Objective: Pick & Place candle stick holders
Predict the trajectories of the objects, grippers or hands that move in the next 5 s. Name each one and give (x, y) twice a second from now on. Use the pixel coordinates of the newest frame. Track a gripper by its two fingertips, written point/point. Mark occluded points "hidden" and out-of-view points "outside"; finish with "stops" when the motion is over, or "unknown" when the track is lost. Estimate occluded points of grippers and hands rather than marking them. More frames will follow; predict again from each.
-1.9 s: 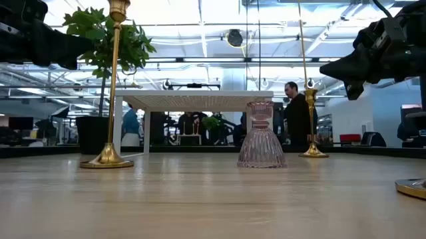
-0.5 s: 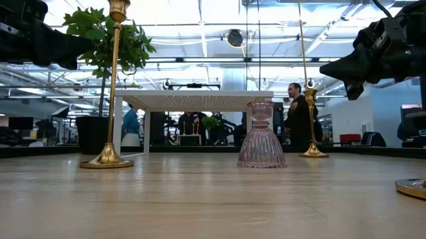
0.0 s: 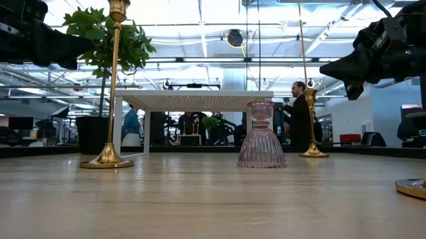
robot's left gripper: (95, 45)/(93, 44) (95, 45)/(93, 44) (95, 45)/(93, 44) (95, 45)/(93, 44) (95, 45)/(93, 44) (95, 33)/(93, 31) (103, 43)/(99, 38) (103, 38)/(96, 30) (102, 31)/(95, 21) stops
robot's right gripper: (323, 82)/(323, 82) (323, 82)/(323, 82) (323, 82)/(323, 82) (322, 82)/(322, 82) (321, 66)/(321, 66) (320, 58)/(316, 66) (310, 71)/(311, 78) (310, 86)/(317, 89) (306, 99)/(312, 101) (305, 115)/(311, 117) (305, 117)/(306, 117)

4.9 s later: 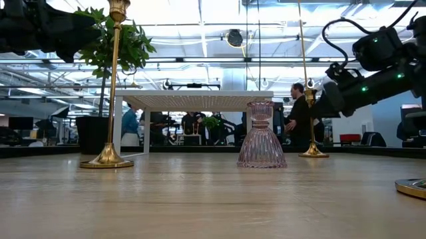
short brass candlestick holder: (312, 124) (302, 109) (285, 97) (262, 86) (239, 76) (235, 74) stops
robot's left gripper: (102, 31)/(95, 22) (102, 32)/(95, 21) (102, 33)/(95, 22) (102, 33)/(95, 22) (102, 33)/(95, 22) (102, 33)/(95, 22) (102, 33)/(95, 22) (102, 33)/(95, 22) (108, 41)/(100, 31) (120, 48)/(109, 37) (137, 47)/(124, 36)
robot's right gripper: (304, 115)/(307, 116) (299, 105)/(299, 105) (278, 67)/(278, 68) (246, 47)/(246, 47) (230, 69)/(230, 69) (228, 69)/(229, 70) (229, 71)/(230, 71) (227, 70)/(231, 72) (236, 60)/(241, 65) (249, 43)/(253, 49) (248, 39)/(251, 45)

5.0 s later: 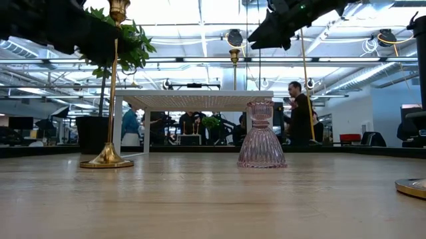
medium brass candlestick holder: (113, 84) (111, 82) (140, 33) (175, 25) (169, 45) (165, 50) (163, 55) (167, 58) stops
robot's left gripper: (137, 47)/(124, 36) (133, 42)/(132, 41) outside outside (176, 21)/(176, 20) (169, 33)/(170, 33) (167, 42)/(168, 41) (162, 44)/(168, 43) (163, 44)/(168, 44) (162, 45)/(167, 45) (158, 40)/(167, 41)
robot's right gripper: (248, 39)/(251, 45) (252, 53)/(255, 58) (253, 54)/(255, 60) (252, 53)/(254, 59) (252, 53)/(254, 58) (252, 53)/(254, 58) (252, 53)/(254, 58) (252, 52)/(253, 57) (251, 46)/(251, 51) (253, 48)/(252, 53) (271, 21)/(263, 31)

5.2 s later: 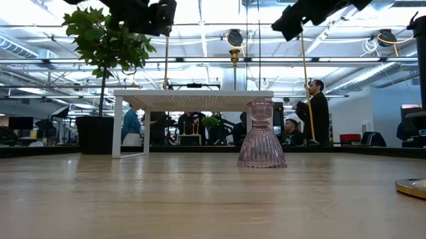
tall brass candlestick holder: (412, 188) (412, 188) (412, 188) (412, 188) (403, 164) (342, 59) (229, 29) (198, 33) (201, 41) (203, 48) (205, 54)
robot's left gripper: (161, 31)/(170, 31) (166, 1)/outside outside outside outside outside outside outside outside outside outside
robot's right gripper: (286, 13)/(274, 24) (359, 16)/(330, 31) outside/(394, 8) outside/(398, 5) outside outside outside outside (203, 19)/(203, 20) (204, 42)/(204, 42) (204, 48)/(205, 48)

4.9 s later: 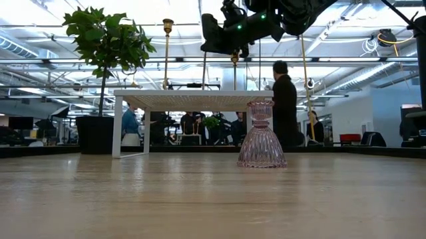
robot's left gripper: outside outside outside outside outside outside outside (122, 7)/(121, 1) (127, 13)/(127, 7) (132, 17)/(132, 13) (133, 18)/(133, 14)
robot's right gripper: (204, 48)/(204, 48) (199, 45)/(201, 46) (199, 45)/(204, 48) (199, 40)/(204, 42) (199, 38)/(208, 40) (222, 25)/(228, 29) (266, 30)/(263, 39) (292, 56)/(280, 71) (269, 95)/(261, 106) (256, 114)/(250, 123) (249, 122)/(248, 126)

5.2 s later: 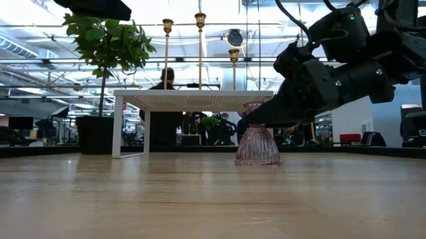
pink ribbed glass candle holder: (258, 134) (247, 66) (243, 59) (240, 74) stops
robot's left gripper: (133, 18)/(133, 14) (133, 17)/(133, 14) (133, 16)/(133, 12) (134, 14)/(134, 10) (134, 14)/(135, 9) (135, 12)/(135, 7) outside outside outside outside outside
robot's right gripper: (248, 120)/(247, 124) (246, 22)/(242, 33) (234, 49)/(236, 53) (231, 67)/(234, 71) (232, 68)/(236, 74) (229, 56)/(234, 63) (242, 30)/(244, 39) (283, 24)/(274, 34) outside/(363, 14) outside outside

